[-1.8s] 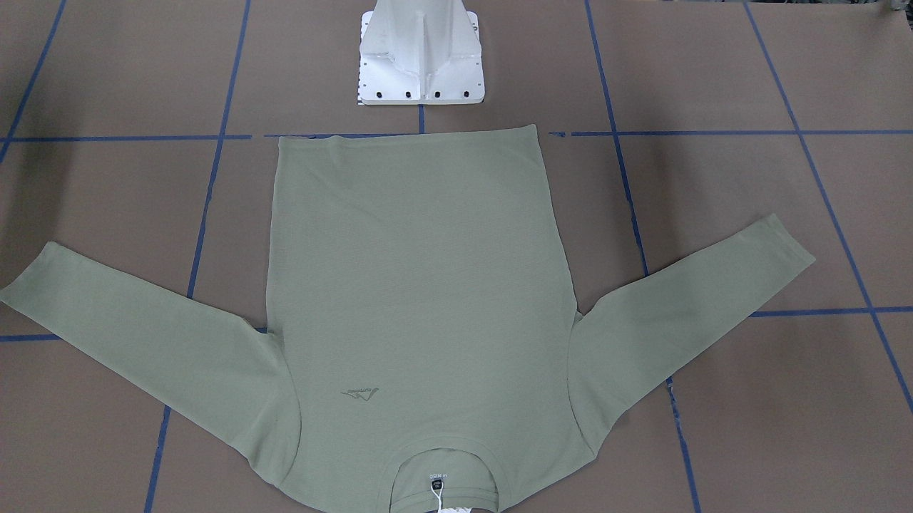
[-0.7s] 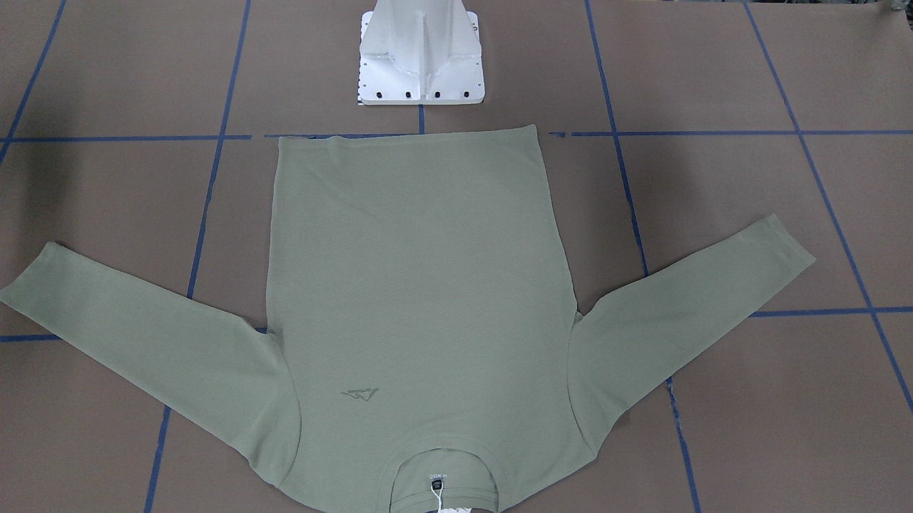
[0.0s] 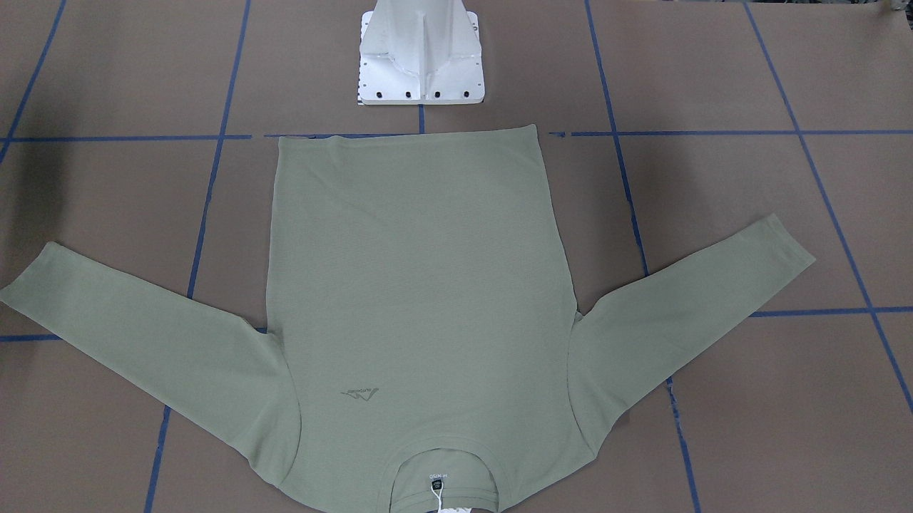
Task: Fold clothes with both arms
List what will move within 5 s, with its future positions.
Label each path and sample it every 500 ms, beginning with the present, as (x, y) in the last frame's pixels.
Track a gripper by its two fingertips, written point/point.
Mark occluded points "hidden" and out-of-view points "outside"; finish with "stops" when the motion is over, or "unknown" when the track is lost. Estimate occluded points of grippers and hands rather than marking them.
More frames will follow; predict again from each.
green long-sleeve shirt: (415, 329) (415, 329) (415, 329) (415, 329) (415, 329) (415, 329) (415, 329) (418, 329) (424, 330) (431, 330) (442, 328)
robot's right gripper: outside (21, 273)/outside (53, 268)/outside (59, 267)/(7, 279) (59, 269)/(6, 280) (55, 274)/(25, 281) (44, 278)/(39, 279) (48, 276)/(45, 277) (91, 288)/(89, 288) (202, 303)/(200, 304) (386, 313)/(383, 314)

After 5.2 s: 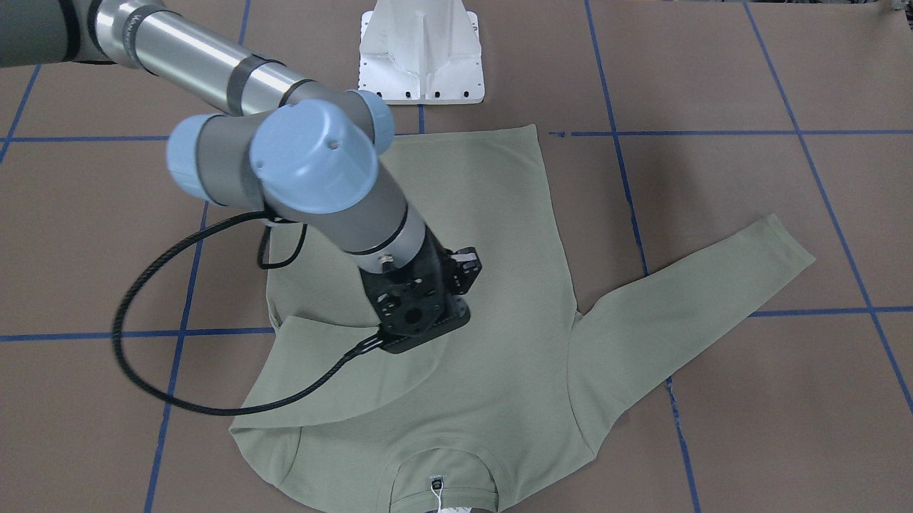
robot's left gripper: outside outside outside outside outside outside/(865, 240) (841, 233)/(801, 239) (817, 235)/(778, 243) stops
robot's right gripper: (449, 307)/(446, 308) (542, 264)/(539, 265) (564, 252)/(558, 255) (604, 227)/(568, 247) (594, 232)/(537, 255) (498, 251)/(434, 263) (326, 253)/(259, 267) (223, 247)/(154, 265) (207, 239)/(139, 258) stops

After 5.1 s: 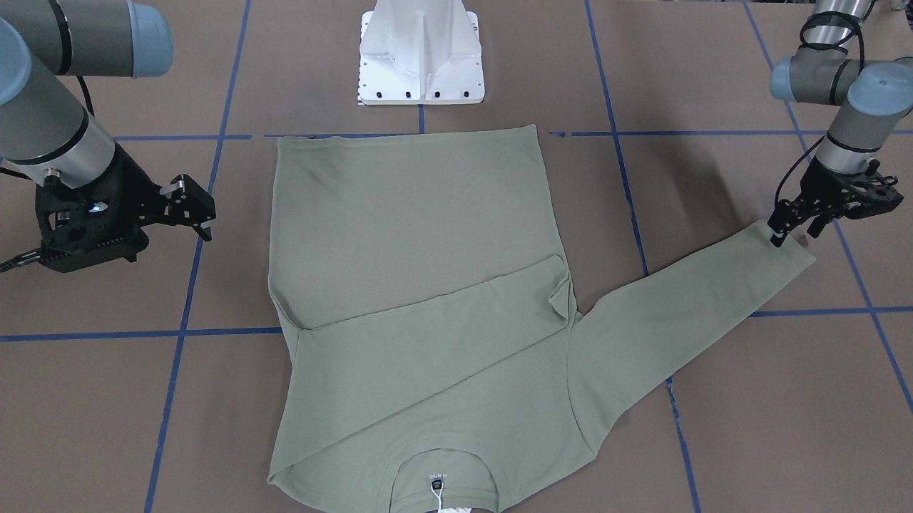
green long-sleeve shirt: (452, 325) (452, 325) (452, 325) (451, 326) (450, 326) (444, 327) (437, 328) (428, 328) stops
robot's left gripper: (810, 236)/(774, 244) (802, 240)/(779, 246) (794, 243)/(785, 245) (786, 244)/(785, 244) (756, 258)/(755, 258) (691, 293)/(689, 294) (572, 290)/(570, 291) (391, 250)/(389, 250) (329, 242)/(327, 242) (321, 245)/(305, 250) (333, 237)/(283, 248)
robot's right gripper: (207, 236)/(139, 255) (205, 236)/(137, 255) (204, 236)/(135, 255) (199, 235)/(130, 255) (170, 218)/(102, 235) (118, 212)/(50, 222) (93, 209)/(25, 216) (81, 209)/(13, 214) (79, 209)/(12, 213) (80, 209)/(13, 213) (86, 210)/(19, 215)

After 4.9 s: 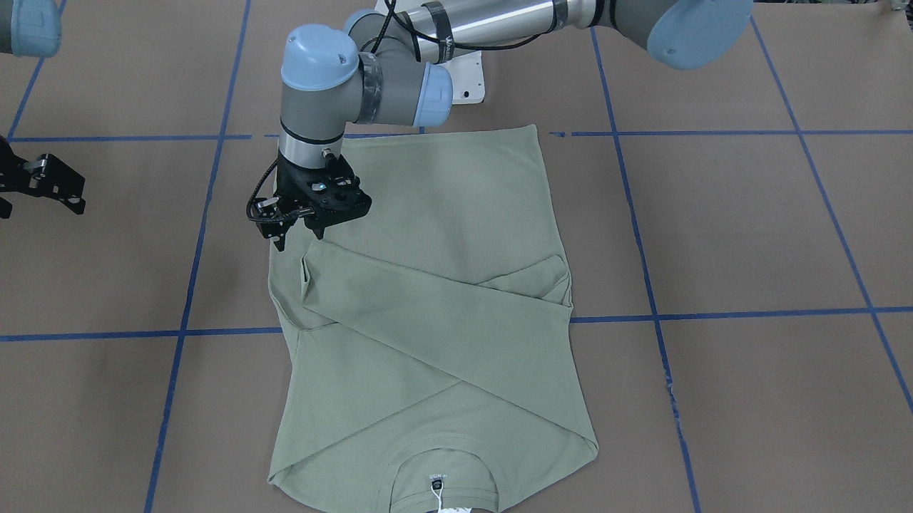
robot's left gripper: (328, 236)/(281, 247) (385, 235)/(333, 243) (501, 186)/(450, 187) (558, 150)/(508, 146) stops
robot's right gripper: (84, 209)/(17, 215) (141, 211)/(80, 217) (232, 179)/(180, 183) (288, 151)/(241, 155) (299, 140)/(255, 143) (301, 141)/(258, 144) (302, 140)/(261, 143) (299, 142)/(267, 144) (296, 144)/(267, 146) (295, 144)/(268, 146) (282, 146)/(281, 146)

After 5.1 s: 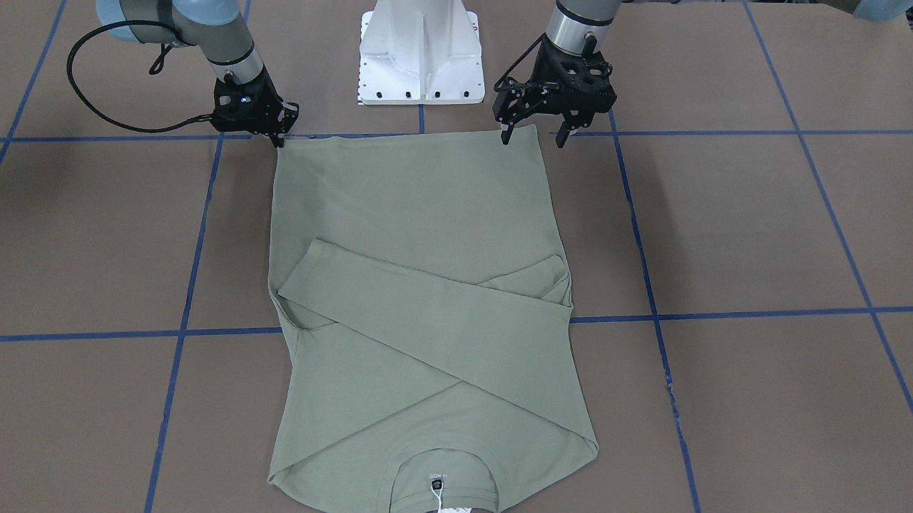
green long-sleeve shirt: (425, 326) (425, 326) (425, 326) (425, 326) (425, 326) (425, 326) (425, 326) (425, 326) (425, 326) (424, 316) (421, 300)
robot's left gripper: (556, 146)/(506, 142) (553, 142)/(505, 140) (542, 121)/(498, 124) (549, 125)/(508, 131) (549, 128)/(511, 135) (546, 129)/(511, 135) (544, 131)/(512, 137) (540, 132)/(516, 137) (530, 134)/(524, 135) (529, 121)/(527, 121) (530, 102)/(528, 102)
robot's right gripper: (282, 146)/(282, 146) (284, 144)/(284, 144) (280, 137)/(280, 137) (281, 136)/(280, 136) (281, 136)/(281, 136) (281, 136)/(280, 137) (280, 137)/(279, 137) (278, 137)/(277, 137) (277, 137)/(277, 137) (274, 136)/(274, 136) (261, 109)/(261, 109)

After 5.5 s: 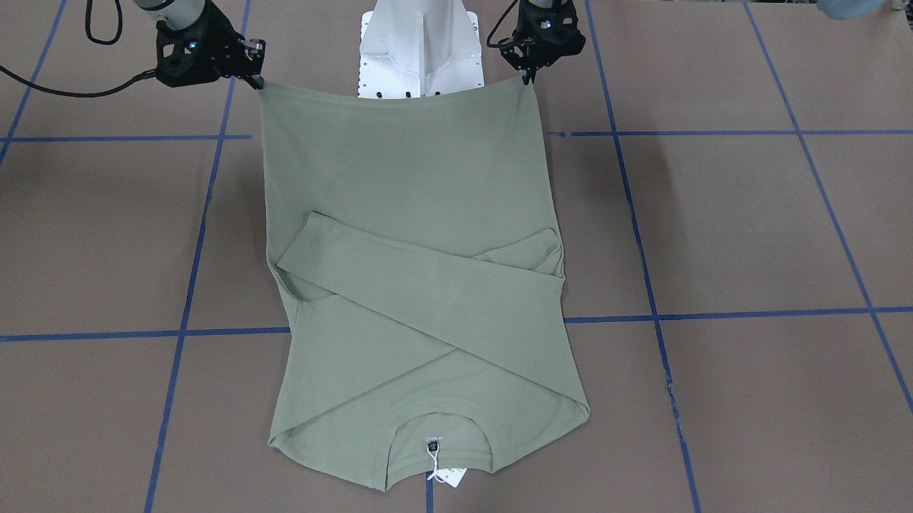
green long-sleeve shirt: (418, 284) (417, 248) (418, 261) (419, 279) (423, 300) (422, 306) (421, 311) (420, 316) stops
robot's left gripper: (530, 58)/(528, 58) (522, 52)/(521, 52) (544, 91)/(542, 91) (560, 120)/(558, 120) (577, 170)/(574, 170) (592, 245)/(590, 245) (598, 296)/(596, 296) (599, 319)/(597, 319) (602, 336)/(600, 337) (599, 340)/(597, 341) (596, 347)/(594, 348)
robot's right gripper: (263, 59)/(263, 59) (267, 60)/(266, 60) (269, 103)/(268, 103) (272, 163)/(272, 163) (276, 242)/(275, 242) (267, 289)/(266, 289) (244, 320)/(243, 320) (253, 351)/(252, 351) (257, 364)/(256, 364) (258, 375)/(257, 375) (255, 384)/(255, 384)

